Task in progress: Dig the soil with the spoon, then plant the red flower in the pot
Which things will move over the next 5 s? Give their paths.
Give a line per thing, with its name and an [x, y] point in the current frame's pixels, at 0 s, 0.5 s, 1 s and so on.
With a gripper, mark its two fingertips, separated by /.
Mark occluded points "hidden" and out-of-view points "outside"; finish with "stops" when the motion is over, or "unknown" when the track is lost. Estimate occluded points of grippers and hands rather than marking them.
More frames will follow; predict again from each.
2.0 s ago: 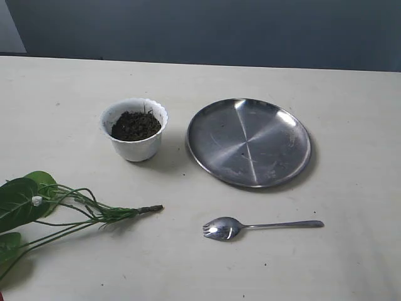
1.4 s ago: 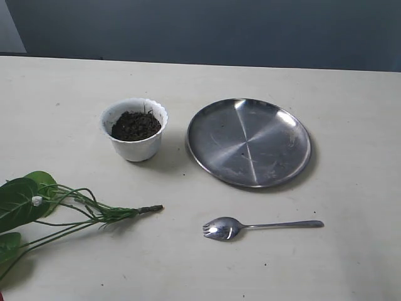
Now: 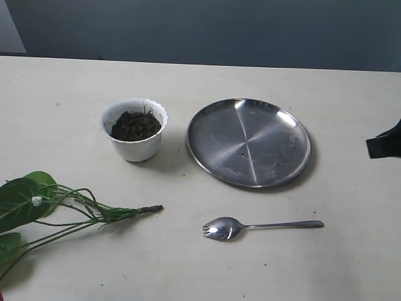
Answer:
metal spoon: [259, 227] [259, 227] [259, 227] [259, 227] [259, 227] [259, 227] [259, 227] [259, 225] [258, 222] [258, 217] [260, 213]
robot's right gripper: [380, 143]/[380, 143] [333, 173]/[355, 162] [315, 194]/[338, 177] [296, 202]/[311, 190] [299, 214]/[322, 193] [299, 227]/[317, 200] [295, 240]/[309, 212] [302, 248]/[308, 233] [292, 219]/[304, 193] [292, 231]/[302, 205] [293, 227]/[295, 223]

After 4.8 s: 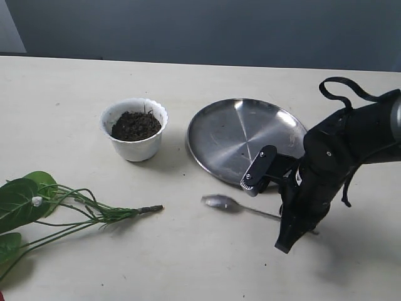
metal spoon: [257, 213] [264, 214] [216, 177] [140, 122] [144, 126] [155, 129] [157, 128] [158, 113] hidden hidden hidden
robot's right gripper: [294, 229]/[298, 218] [300, 240]/[301, 239] [266, 202]/[267, 200] [192, 108]/[192, 106] [193, 109]/[193, 108] [205, 126]/[206, 125] [205, 130]/[205, 129] [205, 111]/[206, 109] [203, 80]/[203, 79] [192, 101]/[192, 100] [192, 100]/[192, 99]

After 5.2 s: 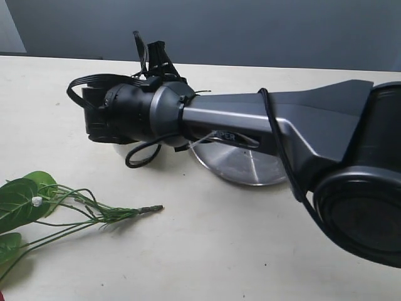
metal spoon: hidden hidden hidden hidden hidden hidden [247, 136] [247, 135] [242, 144] stops
robot's right gripper: [191, 93]/[191, 92] [200, 95]/[200, 94] [201, 108]/[200, 107] [198, 99]/[198, 98] [201, 116]/[201, 114] [215, 80]/[216, 78] [263, 121]/[264, 121] [276, 152]/[278, 151] [268, 161]/[285, 148] [204, 168]/[220, 151] [100, 222]/[116, 182]

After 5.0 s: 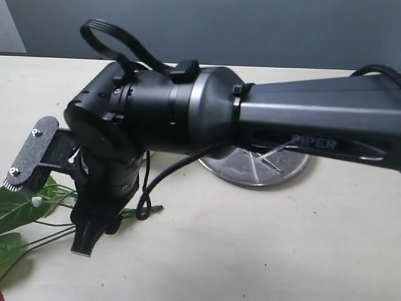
red flower with green leaves: [44, 223] [44, 223] [42, 223] [36, 224] [26, 208] [9, 127] [28, 59] [67, 21] [86, 33] [95, 44] [85, 51]
robot's right gripper: [100, 222]/[116, 182] [108, 232]/[116, 194] [93, 226]/[102, 189] [88, 211]/[90, 202] [66, 202]/[69, 195] [34, 126]/[40, 121] [65, 61]/[72, 59] [124, 36]/[130, 37] [156, 51]/[161, 52] [148, 84]/[153, 85] [135, 96]/[140, 97]

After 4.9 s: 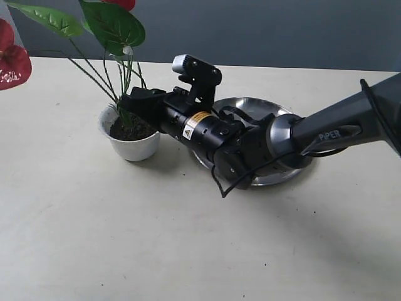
red flower with green leaves: [85, 51] [86, 49] [86, 50] [82, 52] [81, 51] [74, 78] [73, 85] stops
robot's right gripper: [135, 94]/[139, 95] [136, 100]/[140, 101] [137, 102]/[141, 102] [135, 104]/[140, 105] [134, 113]/[147, 114] [134, 118]/[146, 118] [128, 85]/[142, 84] [106, 47]/[135, 40] [100, 69]/[124, 64] [97, 71]/[119, 65] [99, 70]/[115, 66]

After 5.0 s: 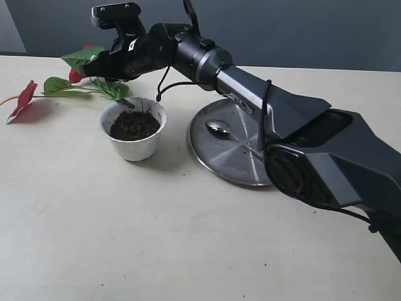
red flower with green leaves: [73, 85] [73, 83] [57, 60] [62, 54] [70, 50] [55, 53] [44, 38] [26, 9] [33, 15] [51, 24] [71, 35]
robot's right gripper: [99, 70]/[115, 66] [100, 71]/[109, 69] [84, 47]/[87, 48] [91, 24]/[95, 24] [105, 2]/[109, 2] [68, 16]/[72, 16] [65, 7]/[69, 7] outside outside [156, 28]/[158, 29] [117, 50]/[119, 51]

